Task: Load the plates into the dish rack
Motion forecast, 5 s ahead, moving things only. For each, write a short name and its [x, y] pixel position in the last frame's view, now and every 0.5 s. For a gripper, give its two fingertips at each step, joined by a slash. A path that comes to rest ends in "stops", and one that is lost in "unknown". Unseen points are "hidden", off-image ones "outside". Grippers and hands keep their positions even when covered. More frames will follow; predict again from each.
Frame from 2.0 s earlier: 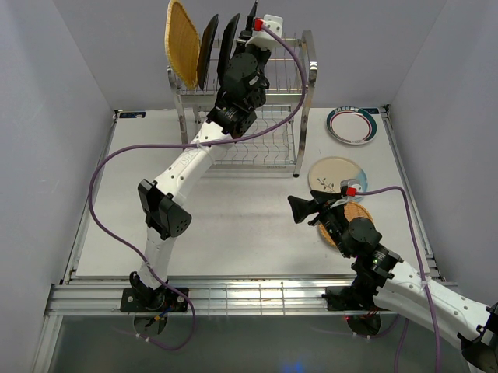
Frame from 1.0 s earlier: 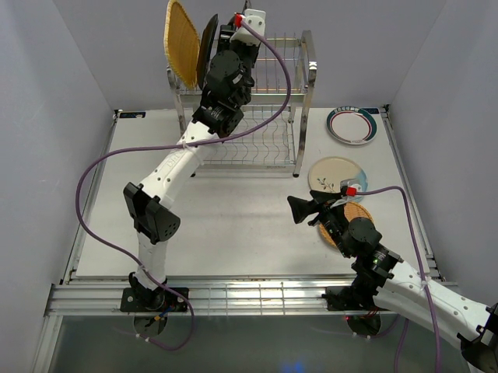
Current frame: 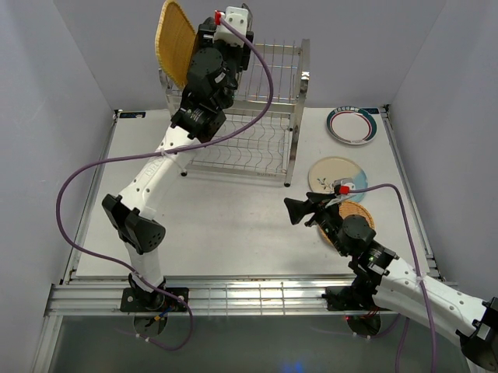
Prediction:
robot's left gripper: [214, 32]/[240, 37] [210, 7]/[247, 11] [203, 24]/[241, 29] [226, 49]/[259, 57] [182, 83]/[217, 92] [191, 115]/[220, 123] [200, 131]/[226, 139] [212, 144]/[235, 154] [232, 156]/[251, 170] [264, 190]/[275, 202] [286, 210]/[299, 221]
robot's right gripper: [285, 198]/[306, 193] [285, 189]/[305, 185] [296, 173]/[300, 173] [291, 166]/[291, 166] [289, 166]/[290, 166] [293, 161]/[293, 161] [296, 152]/[298, 151] [303, 177]/[312, 177] [309, 191]/[325, 192] [324, 192]/[341, 197] [335, 191]/[352, 198]

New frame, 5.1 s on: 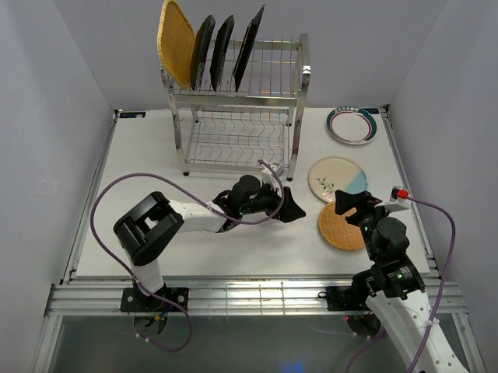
round orange woven plate: [346, 225] [346, 225] [346, 225] [346, 225] [347, 225] [347, 225] [345, 225] [334, 217] [319, 206] [311, 189] [312, 147]
robot's left gripper: [290, 207]/[305, 214] [298, 218]/[316, 219] [306, 223]/[324, 223] [314, 224]/[330, 222] [316, 226]/[330, 221] [322, 229]/[331, 225] [324, 227]/[325, 227] [312, 216]/[314, 216] [299, 206]/[301, 206] [292, 190]/[293, 190] [290, 154]/[291, 154]
robot's right gripper: [337, 190]/[354, 197] [340, 192]/[357, 199] [344, 193]/[361, 201] [347, 194]/[363, 202] [348, 194]/[364, 202] [349, 195]/[365, 202] [350, 196]/[366, 203] [353, 196]/[369, 204] [356, 198]/[372, 207] stops

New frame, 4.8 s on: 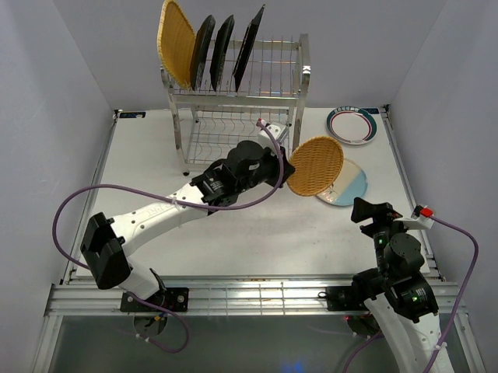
round orange woven plate: [314, 166] [306, 113] [300, 77] [290, 48] [279, 32] [269, 30] [264, 36] [258, 46] [258, 46] [266, 42] [264, 39]
robot's left gripper: [292, 167]/[293, 167] [281, 119]/[283, 119] [274, 88]/[276, 89] [265, 67]/[268, 67] [271, 64]/[273, 64] [259, 54]/[261, 54] [254, 55]/[256, 56] [251, 61]/[252, 61] [251, 61]/[252, 61] [255, 57]/[257, 57] [254, 55]/[256, 55]

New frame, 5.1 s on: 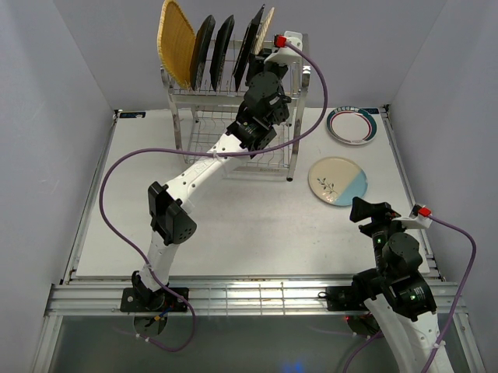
round orange woven plate: [262, 39] [256, 46] [255, 54] [256, 59] [256, 60] [255, 60] [255, 60] [254, 59] [249, 58] [251, 59] [255, 60]
robot's left gripper: [253, 55]/[255, 55] [243, 58]/[244, 58] [244, 64]/[247, 65] [238, 66]/[256, 69] [221, 64]/[245, 66] [258, 69]/[258, 69] [275, 70]/[275, 70] [252, 52]/[252, 52] [247, 54]/[247, 54] [211, 45]/[211, 45] [179, 99]/[181, 99]

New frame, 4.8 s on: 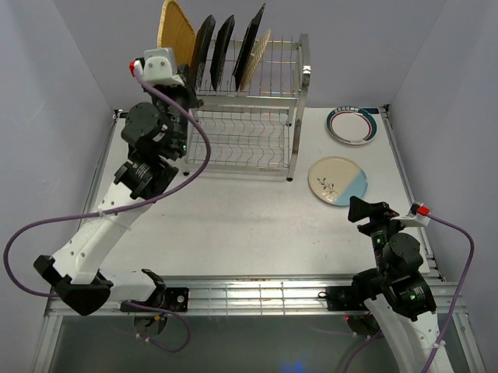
cream and blue plate: [338, 181] [338, 181] [338, 181] [338, 181] [338, 181] [338, 181] [336, 178] [334, 175] [332, 183] [333, 189] [331, 192]
robot's left gripper: [186, 64]/[186, 64] [178, 124]/[184, 124] [184, 153]/[210, 155] [183, 148]/[210, 151] [183, 149]/[211, 152] [181, 149]/[209, 151] [181, 149]/[209, 151] [181, 149]/[209, 151] [202, 152]/[228, 162] [234, 166]/[252, 186] [276, 189]/[283, 217]
robot's right gripper: [353, 196]/[369, 205] [344, 196]/[361, 207] [341, 204]/[350, 224] [340, 207]/[347, 228] [341, 206]/[347, 227] [343, 198]/[346, 216] [340, 192]/[342, 205] [338, 197]/[338, 197] [341, 208]/[341, 209] [346, 210]/[346, 210] [344, 212]/[345, 213]

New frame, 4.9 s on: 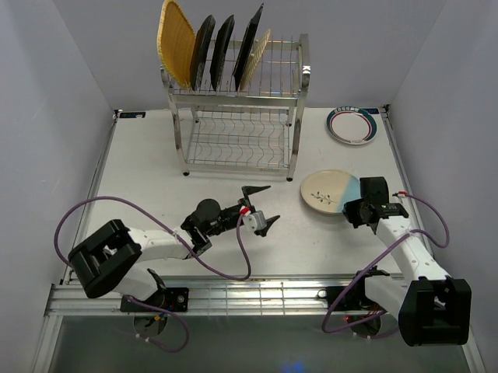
cream and blue plate: [331, 192] [330, 195] [328, 197] [326, 200] [325, 200] [324, 200] [323, 199] [323, 198] [321, 196] [320, 198] [320, 201]
robot's left gripper: [271, 187]/[279, 214] [292, 202]/[294, 227] [302, 198]/[302, 221] [314, 201]/[311, 224] [317, 213]/[316, 218] [318, 210]/[318, 214] [317, 209]/[316, 212] [317, 207]/[317, 211] [317, 205]/[317, 209] [315, 208]/[315, 212] [315, 212]/[315, 216]
robot's right gripper: [345, 211]/[345, 212] [347, 213]/[347, 214] [343, 215]/[343, 215] [341, 215]/[341, 216] [340, 218]/[341, 218] [342, 214]/[343, 216] [334, 203]/[339, 214] [332, 203]/[339, 219] [334, 205]/[340, 220] [334, 204]/[338, 215] [336, 206]/[337, 209]

